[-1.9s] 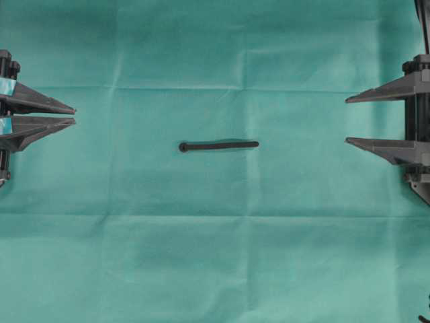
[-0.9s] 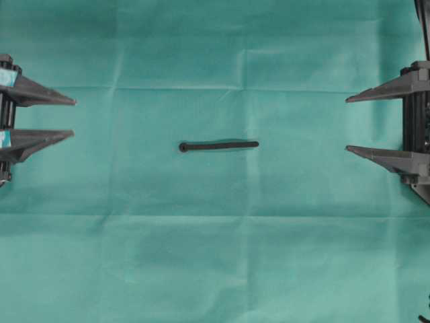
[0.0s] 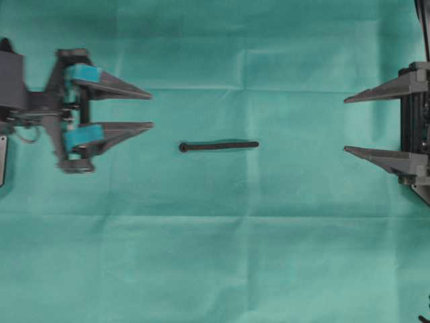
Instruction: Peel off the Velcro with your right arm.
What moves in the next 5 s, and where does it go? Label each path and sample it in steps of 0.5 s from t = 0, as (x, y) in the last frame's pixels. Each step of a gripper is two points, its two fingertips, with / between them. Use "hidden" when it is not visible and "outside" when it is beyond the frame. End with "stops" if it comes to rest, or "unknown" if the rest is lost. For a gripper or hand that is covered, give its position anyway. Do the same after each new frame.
robot's left gripper: (152, 93)/(152, 129) (210, 93)/(211, 127) (217, 103)/(218, 135) (220, 119)/(221, 148) (223, 133)/(223, 159) (222, 136)/(223, 160) (217, 133)/(218, 156) (214, 143)/(214, 147) (224, 148)/(224, 152) (214, 155)/(214, 160) (205, 150)/(206, 155)
robot's right gripper: (353, 152)/(351, 99) (354, 154)/(351, 101) (356, 155)/(353, 103) (356, 156)/(353, 104) (356, 157)/(353, 105) (358, 156)/(355, 105) (358, 157)/(355, 106) (359, 157)/(356, 106) (366, 156)/(363, 103) (368, 158)/(366, 99) (329, 167)/(329, 113)

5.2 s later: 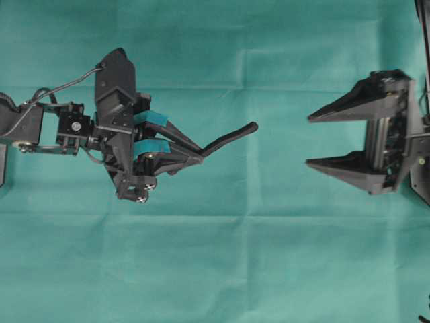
robot's right gripper: (315, 169)/(314, 118) (300, 169)/(299, 128) (281, 161)/(280, 120) (267, 163)/(265, 122) (262, 165)/(259, 124) (260, 164)/(256, 124) (257, 165)/(254, 125) (255, 163)/(251, 132) (265, 161)/(263, 129) (263, 161)/(261, 129) (261, 149)/(260, 117)

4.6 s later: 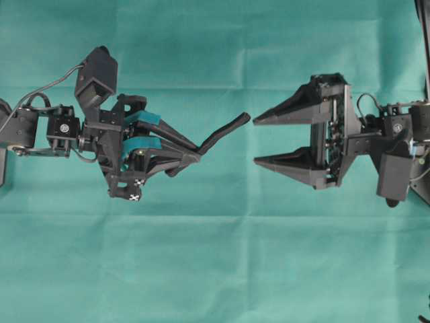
black Velcro strap: (208, 143) (207, 143) (205, 138) (204, 134) (205, 135) (206, 136) (206, 137) stops
robot's left gripper: (202, 150)/(202, 154) (201, 150)/(201, 155) (201, 146)/(201, 150) (201, 141)/(201, 145) (201, 140)/(201, 144) (202, 143)/(202, 147) (202, 144)/(203, 148) (202, 146)/(203, 150) stops
robot's right gripper: (263, 158)/(261, 125) (260, 150)/(259, 117) (254, 150)/(253, 118) (250, 152)/(248, 121) (248, 150)/(246, 119) (245, 143)/(244, 111) (245, 141)/(244, 112) (244, 121)/(244, 121) (244, 121)/(244, 121) (235, 130)/(235, 130) (226, 146)/(226, 145)

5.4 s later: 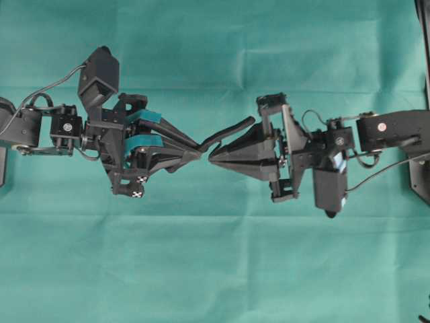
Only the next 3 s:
black Velcro strap: (210, 142) (207, 147) (207, 151) (207, 154) (211, 154) (213, 151) (211, 146)
robot's left gripper: (202, 147)/(203, 151) (203, 146)/(203, 150) (203, 146)/(203, 150) (203, 146)/(203, 150) (203, 146)/(203, 150) (203, 146)/(203, 150) (191, 146)/(191, 150)
robot's right gripper: (217, 161)/(217, 161) (211, 176)/(211, 176) (215, 187)/(215, 187) (220, 196)/(220, 196) (229, 196)/(229, 195) (240, 202)/(234, 187) (261, 197)/(255, 181)

